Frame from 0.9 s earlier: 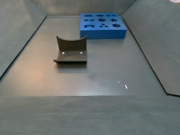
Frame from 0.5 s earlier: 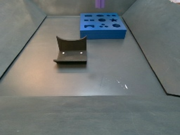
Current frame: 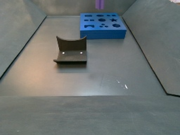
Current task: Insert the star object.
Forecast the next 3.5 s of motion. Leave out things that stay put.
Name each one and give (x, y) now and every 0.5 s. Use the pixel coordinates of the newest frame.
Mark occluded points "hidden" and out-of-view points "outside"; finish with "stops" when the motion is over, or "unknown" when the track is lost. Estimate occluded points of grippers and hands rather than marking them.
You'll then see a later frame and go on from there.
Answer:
purple star peg: (100, 5) (103, 6) (110, 9) (114, 10) stops

